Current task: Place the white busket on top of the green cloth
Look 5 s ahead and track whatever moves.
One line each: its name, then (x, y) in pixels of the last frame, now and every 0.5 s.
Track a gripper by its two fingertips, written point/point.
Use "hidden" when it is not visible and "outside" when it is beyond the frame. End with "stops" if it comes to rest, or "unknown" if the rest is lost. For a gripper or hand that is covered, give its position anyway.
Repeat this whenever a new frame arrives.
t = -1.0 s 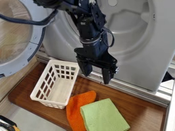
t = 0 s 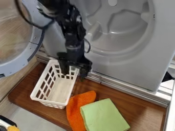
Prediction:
white plastic basket: (56, 84) (56, 84) (56, 84) (54, 84) (50, 85) (87, 88) (126, 110) (125, 109) (129, 109) (131, 111) (130, 112)
black robot gripper: (65, 75)/(83, 79) (66, 83)/(81, 87) (69, 87)/(78, 91) (68, 86)/(74, 88) (63, 81)/(70, 83) (102, 89)/(108, 92) (142, 116)/(147, 120) (138, 115)/(147, 120) (135, 116)/(152, 125) (127, 112)/(151, 123) (117, 105)/(144, 116)

